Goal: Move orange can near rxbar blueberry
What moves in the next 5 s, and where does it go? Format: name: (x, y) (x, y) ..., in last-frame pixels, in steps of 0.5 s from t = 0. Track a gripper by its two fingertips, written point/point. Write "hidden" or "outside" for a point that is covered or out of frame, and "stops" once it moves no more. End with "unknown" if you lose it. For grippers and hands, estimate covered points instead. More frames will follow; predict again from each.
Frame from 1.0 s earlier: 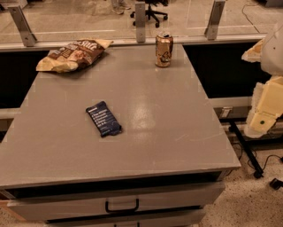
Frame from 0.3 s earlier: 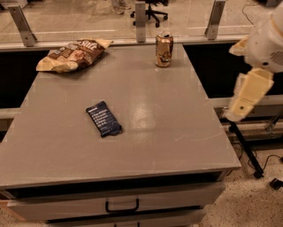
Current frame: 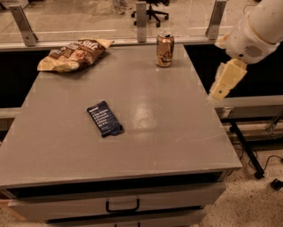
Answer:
orange can: (164, 50) (164, 50) (164, 50) (164, 50) (164, 50) (164, 50) (164, 50) (164, 42) (162, 39) (153, 49) (143, 59)
robot gripper: (212, 100)/(216, 43) (199, 77)/(210, 28) (196, 75)/(210, 29) (181, 67)/(197, 35) (165, 59)/(182, 38) (157, 57)/(170, 41) (154, 53)/(161, 42) (154, 46)/(160, 37) (152, 45)/(158, 36) (143, 55)/(148, 44) (133, 66)/(139, 53)

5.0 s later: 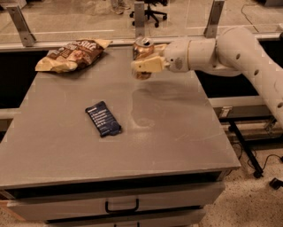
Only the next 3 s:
orange can: (143, 59) (126, 81) (118, 91) (115, 94) stops
robot gripper: (133, 66)/(139, 53) (117, 91)/(122, 75) (109, 102)/(114, 84) (107, 107)/(112, 87) (116, 110)/(125, 76) (135, 100)/(149, 50) (165, 64)/(186, 5)

